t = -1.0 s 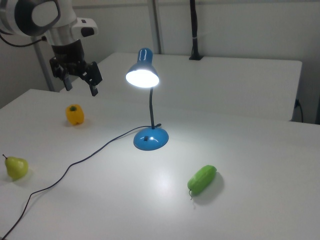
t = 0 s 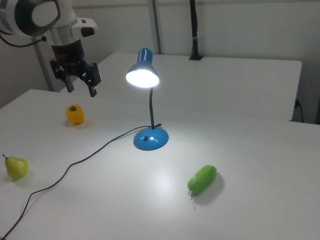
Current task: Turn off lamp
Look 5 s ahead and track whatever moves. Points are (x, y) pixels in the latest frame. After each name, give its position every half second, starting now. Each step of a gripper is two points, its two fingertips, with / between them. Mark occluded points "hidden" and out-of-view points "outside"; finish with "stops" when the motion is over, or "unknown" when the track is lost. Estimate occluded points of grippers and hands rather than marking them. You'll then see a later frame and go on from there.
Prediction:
gripper: (94, 95)/(73, 91) (85, 96)/(84, 95) (84, 96)/(84, 96) (85, 109)/(85, 109) (94, 135)/(94, 135) (110, 151)/(109, 151) (122, 151)/(122, 151) (134, 141)/(134, 141) (143, 126)/(143, 126) (148, 133)/(148, 133) (149, 133)/(149, 133)

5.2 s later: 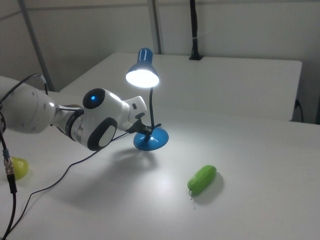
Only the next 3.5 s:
gripper: (149, 134)/(148, 134) (148, 133)/(148, 133) (148, 135)/(148, 135) (148, 136)/(148, 136) (146, 142)/(146, 141) (140, 152)/(139, 152) (120, 156)/(108, 152) (106, 133)/(85, 124)

